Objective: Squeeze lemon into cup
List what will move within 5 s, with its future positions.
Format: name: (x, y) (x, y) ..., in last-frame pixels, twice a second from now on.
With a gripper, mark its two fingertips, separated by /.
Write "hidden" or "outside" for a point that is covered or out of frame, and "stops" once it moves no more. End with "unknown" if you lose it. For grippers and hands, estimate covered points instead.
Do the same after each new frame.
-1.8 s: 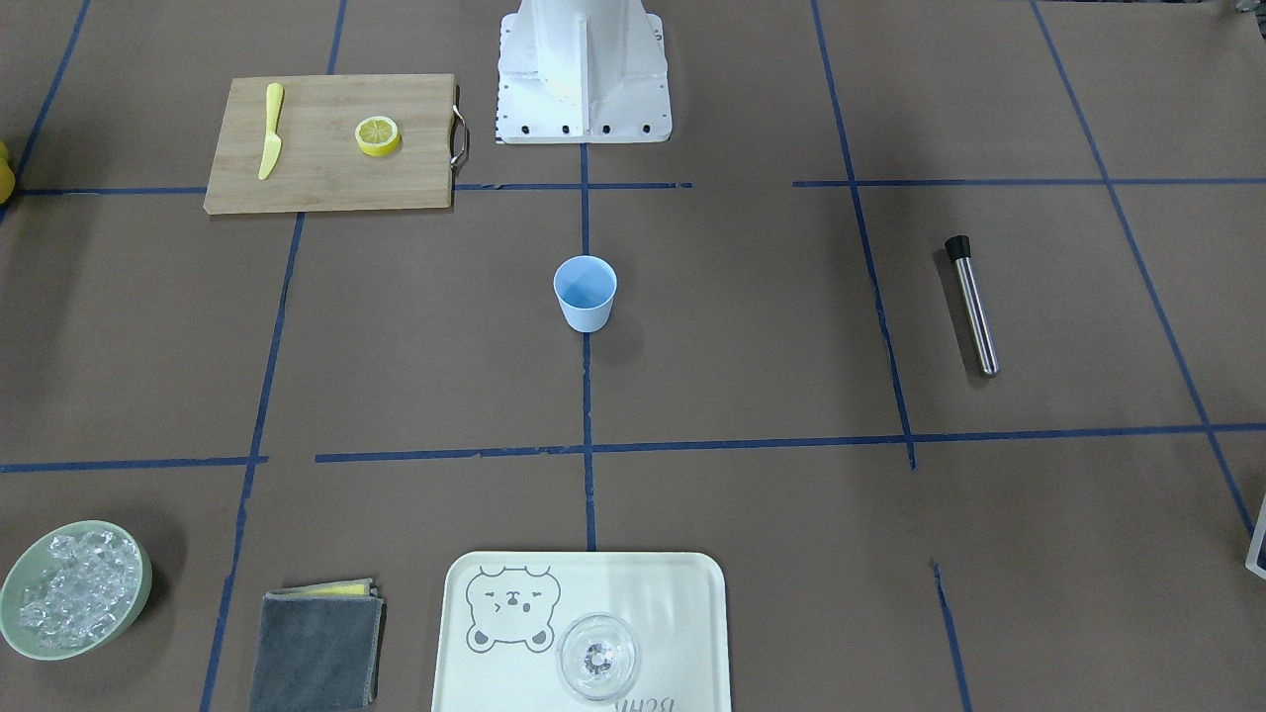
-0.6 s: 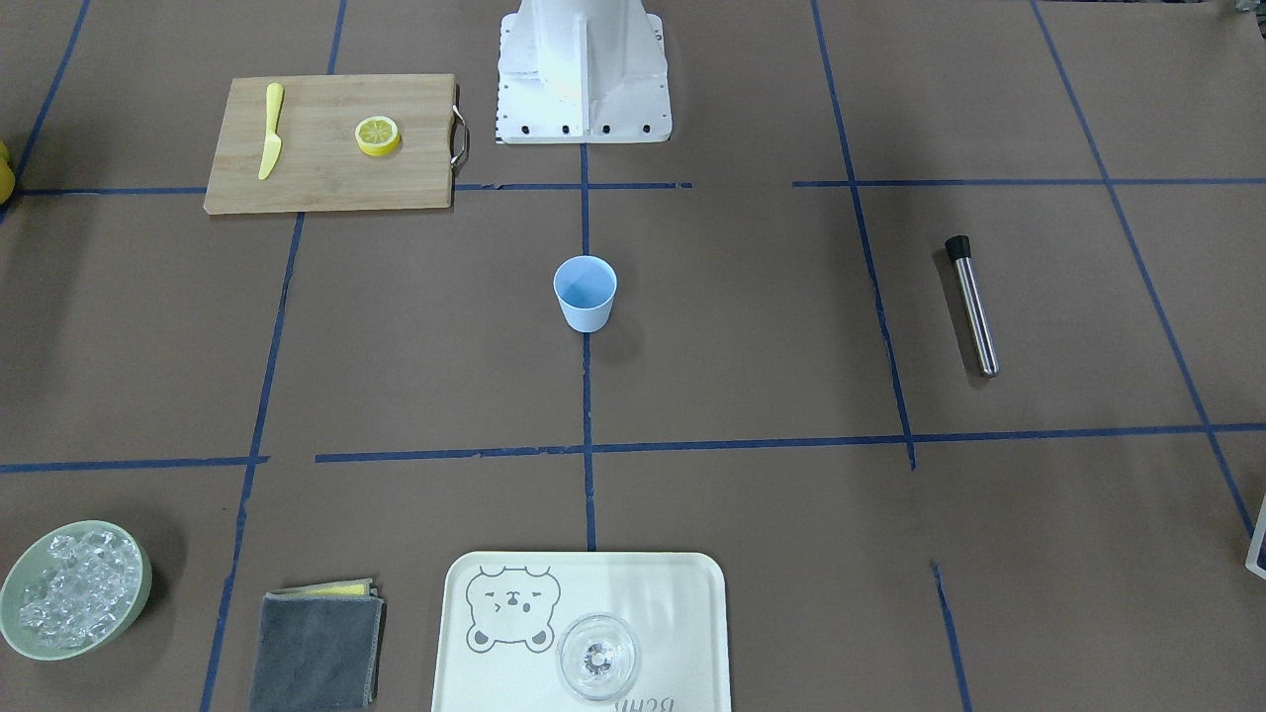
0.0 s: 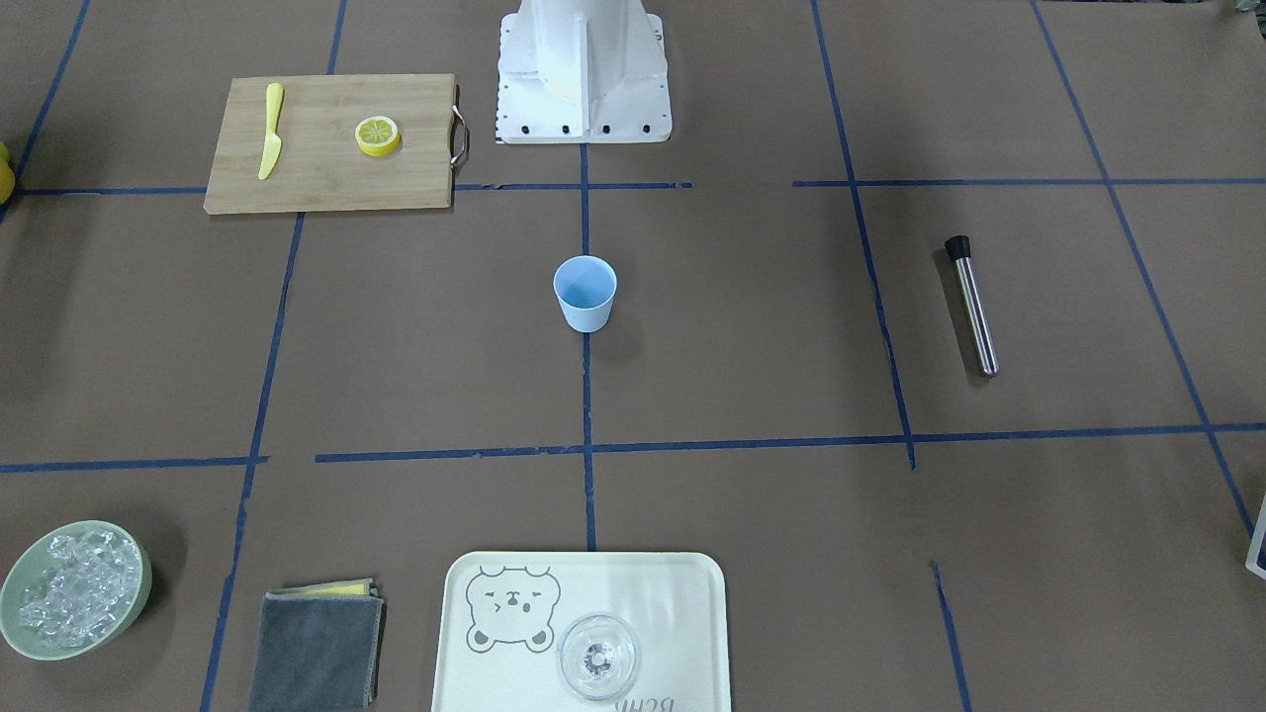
robot's right gripper: outside outside outside outside (161, 164)/(87, 175) (323, 127)/(253, 139) (385, 110)/(320, 119) (399, 127)/(336, 129) (403, 127)/(344, 128) (399, 134)/(340, 133) (396, 139)/(339, 138)

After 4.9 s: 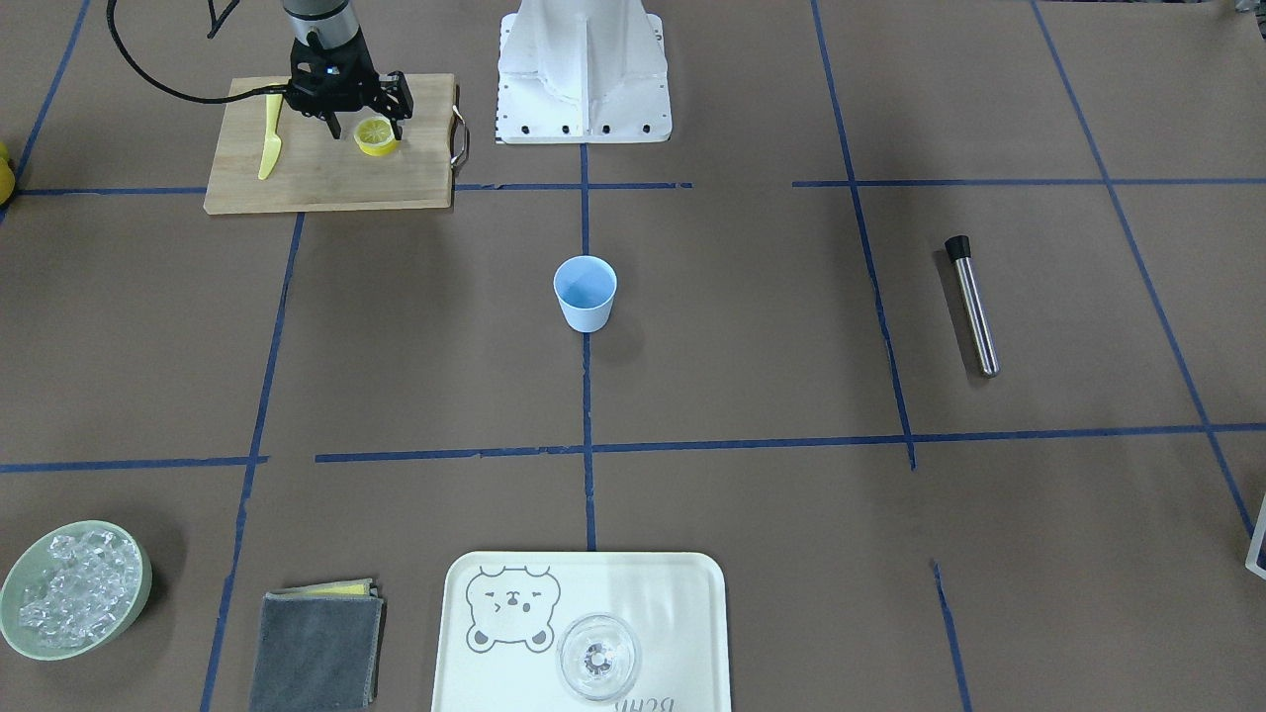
lemon slice: (374, 133) (374, 133) (373, 132) (372, 131) (371, 130) (370, 129) (369, 128) (368, 127) (411, 151) (474, 187) (537, 222)
robot's right gripper: (396, 138)/(339, 137) (396, 139)/(342, 138) (395, 138)/(348, 137) (393, 136)/(353, 136) (391, 129)/(361, 129) (386, 128)/(362, 129) (386, 124)/(359, 124) (388, 121)/(357, 121) (399, 130)/(369, 130) (480, 156)/(447, 156) (554, 213)/(517, 212)

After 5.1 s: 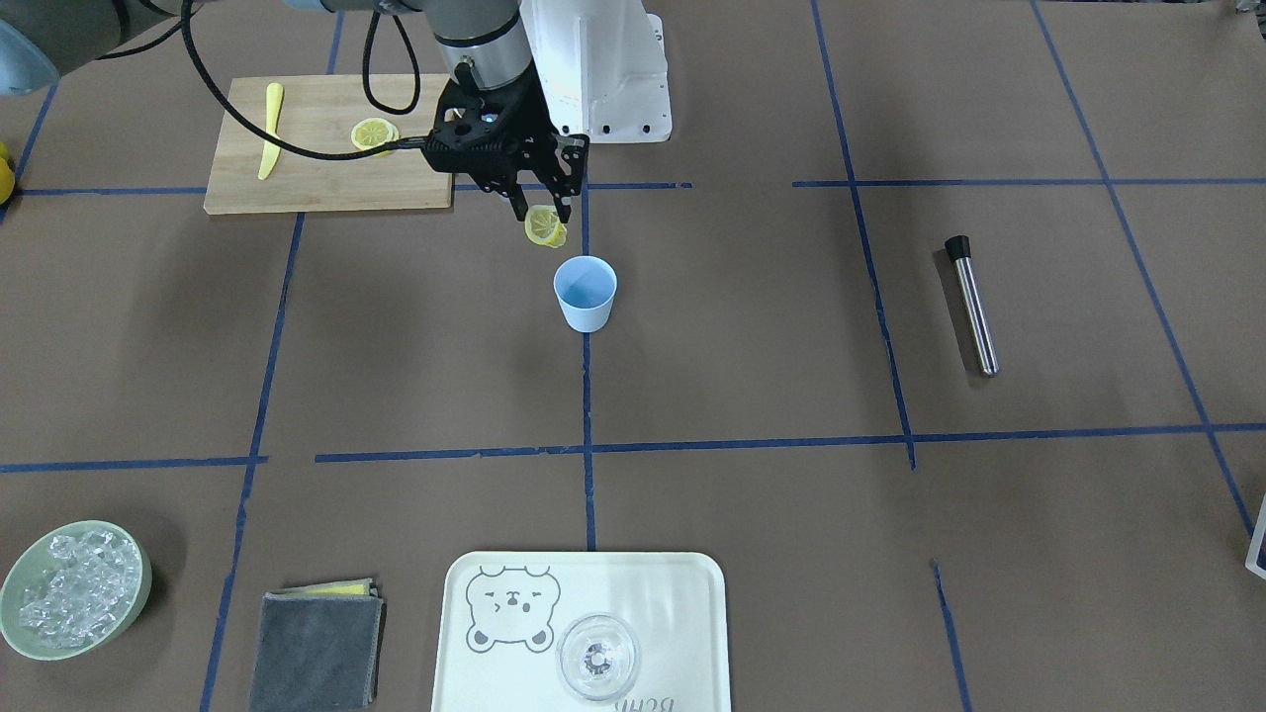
lemon slice: (546, 227) (564, 256) (582, 285) (591, 301) stops
steel muddler with black tip: (971, 305) (971, 305) (971, 305) (971, 305) (971, 305) (971, 305) (971, 305) (972, 304) (973, 303) (938, 294) (806, 262)
robot's left gripper: outside outside outside outside outside/(1245, 211) (1153, 283)/(1088, 259) (1043, 331)/(980, 317) (1006, 346)/(948, 335) (985, 342)/(961, 338) (976, 333)/(956, 330) (882, 286)/(860, 281)
robot's right gripper: (564, 221)/(526, 219) (599, 267)/(560, 264) (598, 271)/(555, 268) (604, 266)/(550, 262) (524, 245)/(456, 244) (315, 260)/(236, 271) (170, 266)/(85, 283) (160, 266)/(76, 284) (160, 265)/(76, 283) (158, 263)/(74, 281) (150, 259)/(66, 277)

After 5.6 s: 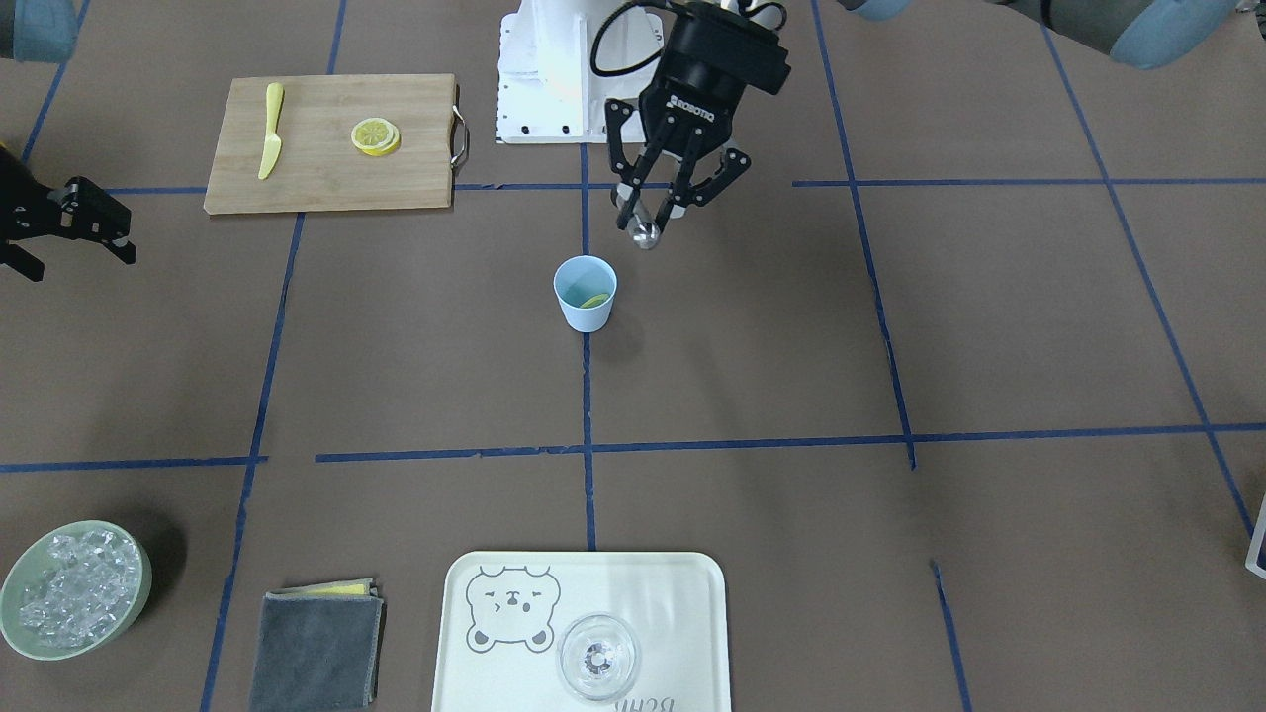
steel muddler with black tip: (639, 222) (592, 218) (586, 232) (587, 248) (587, 262) (574, 248) (562, 234) (588, 246) (648, 282) (731, 314) (873, 334)
robot's left gripper: (654, 244)/(627, 234) (608, 225)/(577, 212) (595, 226)/(567, 214) (599, 247)/(573, 237) (596, 269)/(571, 260) (595, 285)/(573, 278) (578, 267)/(554, 258) (555, 203)/(530, 192) (621, 237)/(596, 227) (725, 347)/(703, 335) (890, 380)/(867, 371)

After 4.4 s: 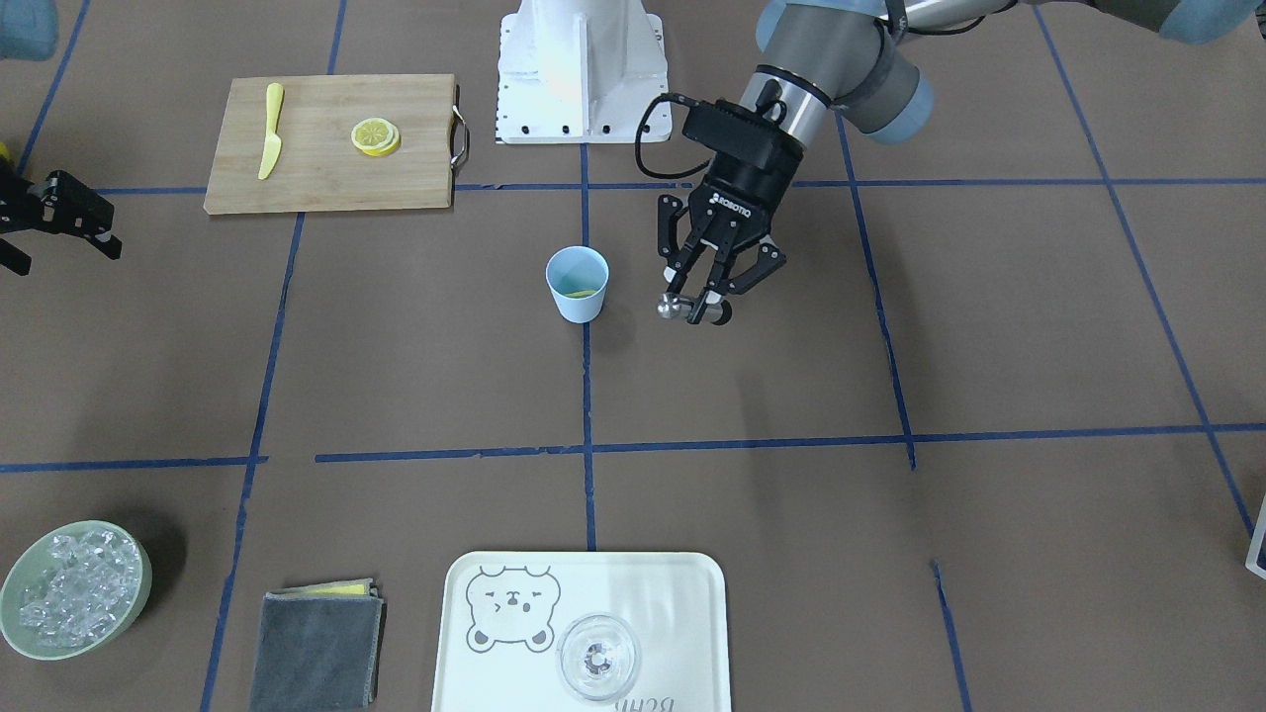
steel muddler with black tip: (692, 309) (835, 329) (974, 348) (995, 328) (1001, 312) (979, 306) (959, 300) (950, 296) stops
robot's left gripper: (688, 321)/(666, 309) (853, 382)/(830, 371) (978, 363)/(955, 357) (1024, 354)/(1003, 351) (1024, 352)/(1004, 354) (995, 345)/(975, 347) (973, 338)/(953, 338) (961, 333)/(942, 334) (958, 333)/(939, 333) (986, 319)/(925, 318) (1142, 296)/(1064, 290)
robot's right gripper: (115, 252)/(31, 266) (112, 252)/(28, 266) (112, 250)/(27, 265) (111, 241)/(26, 256) (113, 238)/(28, 254) (114, 236)/(29, 252) (114, 235)/(29, 251) (114, 235)/(29, 251) (115, 233)/(30, 250) (114, 235)/(29, 251) (49, 265)/outside

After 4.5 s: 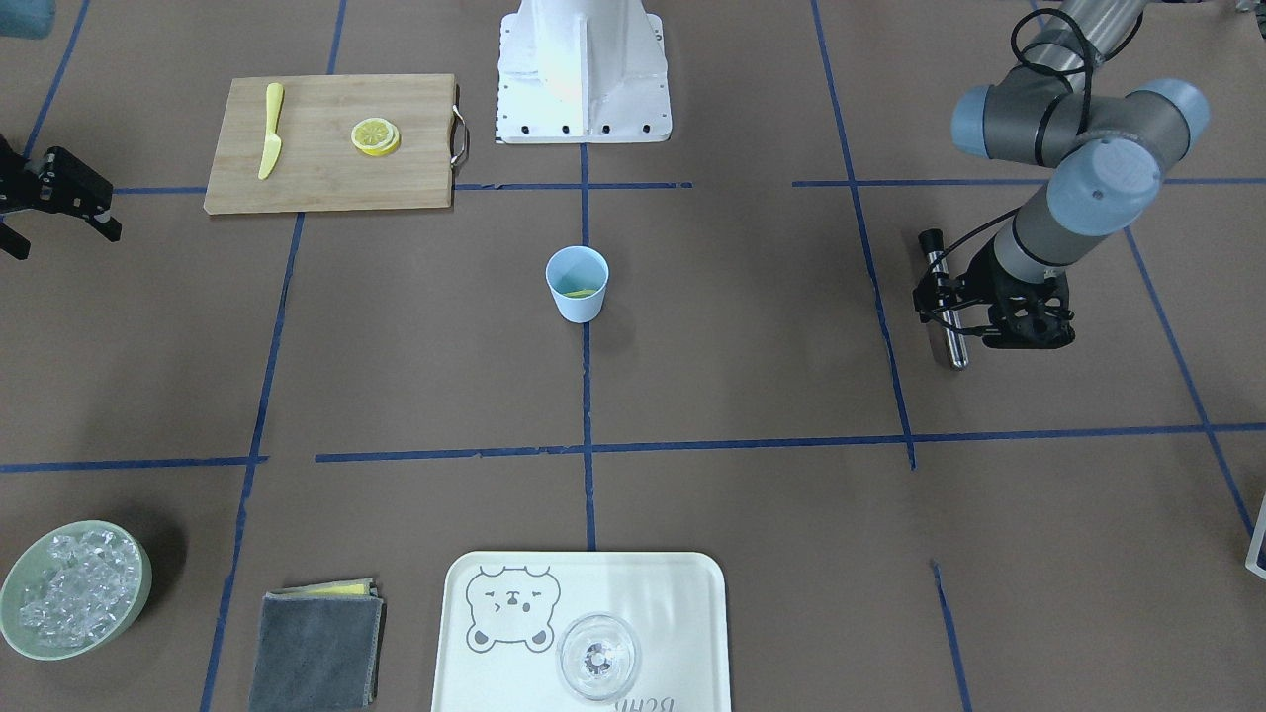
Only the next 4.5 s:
robot's left gripper: (986, 318)/(925, 317) (1146, 295)/(1068, 289) outside/(1253, 255) outside outside outside outside outside outside outside
robot's right gripper: (114, 235)/(29, 251) (47, 266)/outside outside outside stops

